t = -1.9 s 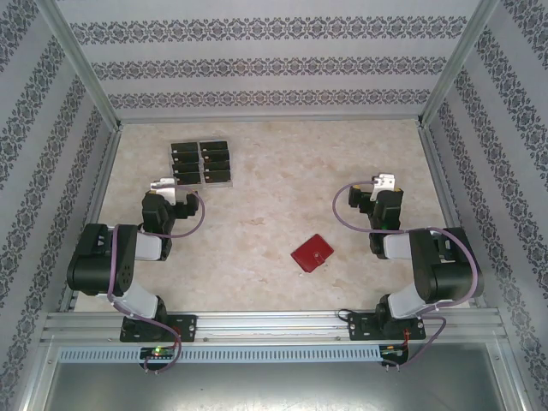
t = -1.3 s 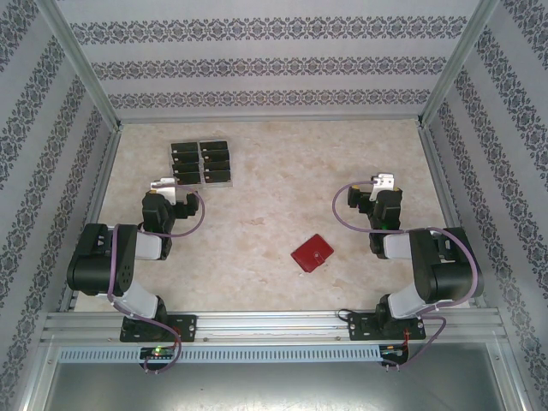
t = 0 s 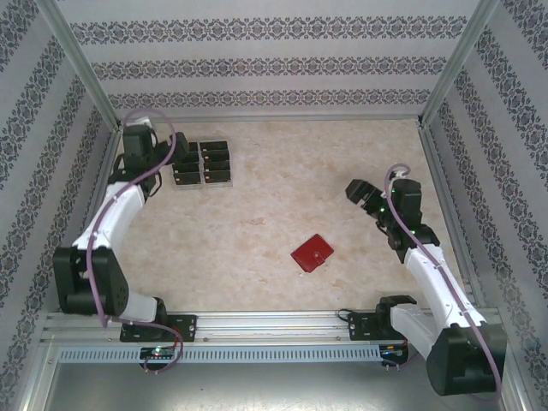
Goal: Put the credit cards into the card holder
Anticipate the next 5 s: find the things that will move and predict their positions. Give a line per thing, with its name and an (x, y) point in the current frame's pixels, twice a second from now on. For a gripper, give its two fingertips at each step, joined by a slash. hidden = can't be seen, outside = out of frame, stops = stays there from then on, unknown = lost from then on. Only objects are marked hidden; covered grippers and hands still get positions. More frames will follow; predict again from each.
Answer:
clear rack of black cards: (201, 164) (201, 164) (207, 164) (226, 165) (265, 168) (289, 170) stops
red card holder: (312, 253) (312, 253) (312, 253) (312, 253) (312, 253) (312, 253) (310, 253) (301, 254) (295, 254) stops
robot's left gripper: (150, 150)/(179, 140) (154, 153)/(176, 138) (170, 150)/(187, 134) (189, 155)/(205, 141) (233, 149)/(250, 137) (242, 153)/(260, 141) (215, 189)/(237, 177) (214, 210)/(237, 201) (218, 219)/(243, 212) (220, 223)/(245, 215) (221, 224)/(247, 216)
robot's right gripper: (352, 185)/(372, 198) (326, 217)/(349, 226) (327, 217)/(350, 227) (327, 214)/(350, 224) (328, 215)/(352, 225) (329, 232)/(351, 239) (322, 243)/(339, 249) (285, 229)/(302, 235) (287, 238)/(304, 238) (296, 250)/(308, 248) (293, 253)/(306, 251)

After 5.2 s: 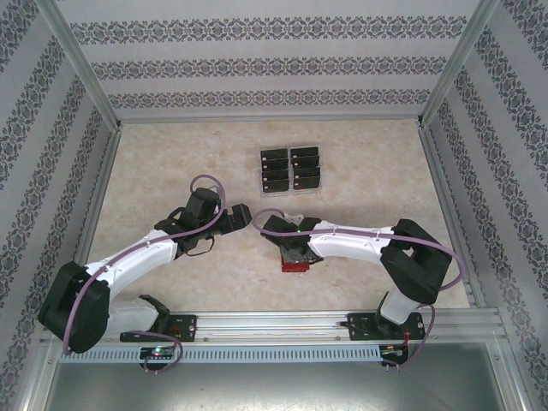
red card holder: (295, 254) (295, 254) (295, 253) (291, 248) (286, 241) (283, 234) (280, 231) (276, 231) (274, 231) stops
robot's left gripper: (222, 223)/(247, 215) (222, 223)/(248, 215) (223, 224)/(248, 216) (239, 234)/(264, 229) (255, 228)/(277, 222) (271, 222)/(283, 214) (280, 216)/(280, 216) (272, 214)/(272, 214) (268, 217)/(269, 217) stops
robot's right gripper: (293, 252)/(305, 250) (299, 252)/(302, 251) (297, 249)/(297, 249) (295, 247)/(295, 247) (291, 237)/(291, 237) (286, 229)/(287, 229) (288, 227)/(288, 227) (307, 223)/(307, 223) (283, 227)/(295, 228) (271, 229)/(283, 230) (277, 231)/(278, 231)

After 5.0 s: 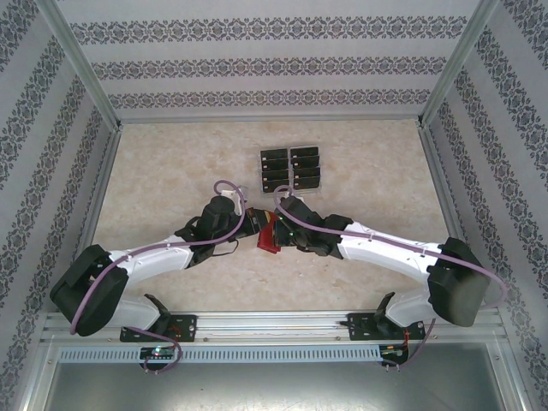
red card holder: (271, 232) (272, 235) (273, 239) (272, 242) (267, 244) (267, 246) (266, 247) (265, 247) (261, 247) (258, 247) (256, 247)
robot's left gripper: (268, 216)/(268, 216) (266, 214)/(267, 214) (242, 232)/(257, 228) (239, 233)/(258, 230) (243, 233)/(260, 231) (237, 242)/(252, 240) (236, 246)/(251, 245) (235, 247)/(250, 246) (232, 251)/(246, 249) (230, 252)/(242, 249) (214, 258)/(225, 253)
robot's right gripper: (277, 231)/(278, 231) (296, 231)/(296, 231) (286, 243)/(286, 243) (281, 232)/(281, 232) (280, 231)/(281, 231) (295, 245)/(297, 245) (291, 241)/(302, 243) (271, 247)/(284, 248) (265, 249)/(279, 250) (250, 244)/(263, 245) (243, 242)/(255, 244)

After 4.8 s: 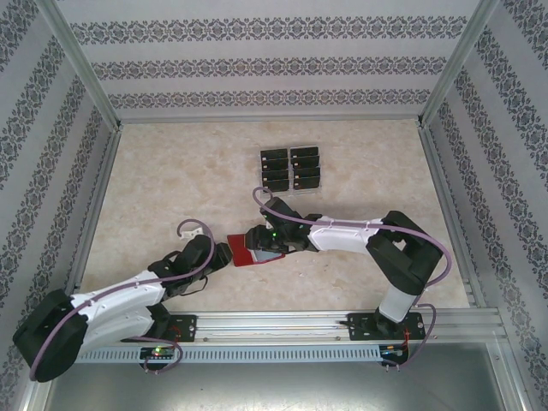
robot's left gripper: (217, 255)/(228, 251) (214, 258)/(225, 253) (218, 241)/(237, 236) (214, 246)/(235, 244) (212, 251)/(231, 249) (213, 251)/(231, 249) (213, 251)/(231, 249) (200, 241)/(219, 235) (198, 245)/(217, 238) (205, 245)/(225, 239) (223, 241)/(243, 237)
robot's right gripper: (248, 243)/(261, 245) (240, 241)/(253, 243) (257, 239)/(271, 240) (263, 245)/(277, 245) (262, 248)/(276, 249) (259, 247)/(272, 247) (257, 246)/(271, 246) (238, 249)/(252, 248) (229, 259)/(243, 258) (242, 243)/(255, 243) (263, 247)/(266, 247)

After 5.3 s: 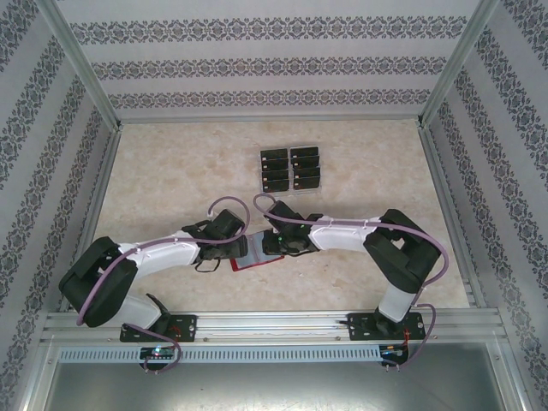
clear rack of black cards: (290, 170) (290, 170) (290, 170) (290, 170) (290, 170) (290, 170) (290, 170) (290, 170) (290, 170) (304, 172) (327, 175)
robot's left gripper: (221, 248)/(241, 247) (220, 248)/(241, 247) (223, 241)/(244, 241) (235, 253)/(256, 256) (229, 253)/(250, 256) (227, 249)/(252, 251) (225, 229)/(255, 228) (231, 173)/(252, 159) (254, 151)/(266, 132) (285, 142)/(297, 124) (309, 150)/(322, 134)
robot's right gripper: (267, 248)/(270, 248) (272, 249)/(275, 250) (271, 252)/(276, 252) (272, 251)/(276, 252) (272, 251)/(277, 252) (277, 190)/(288, 192) (317, 161)/(330, 168) (327, 145)/(339, 158) (338, 145)/(346, 160) (355, 153)/(362, 169) (356, 165)/(368, 179)

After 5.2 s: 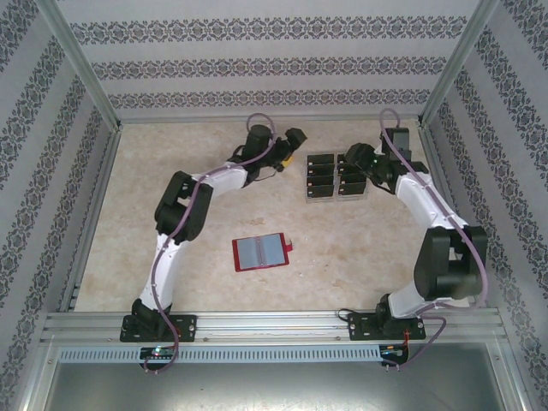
clear rack of black cards: (337, 176) (337, 176) (337, 176) (333, 182) (329, 188) (322, 194) (319, 197) stops
robot's left gripper: (292, 156)/(305, 138) (266, 152)/(278, 134) (255, 163)/(270, 148) (253, 168)/(270, 153) (253, 168)/(270, 154) (251, 172)/(268, 159) (235, 187)/(256, 177) (222, 209)/(245, 199) stops
robot's right gripper: (351, 156)/(365, 167) (370, 138)/(382, 152) (352, 133)/(360, 146) (346, 140)/(351, 153) (345, 149)/(350, 162) (335, 172)/(341, 185) (330, 158)/(344, 164) (315, 212)/(324, 208) (322, 215)/(330, 210) stops

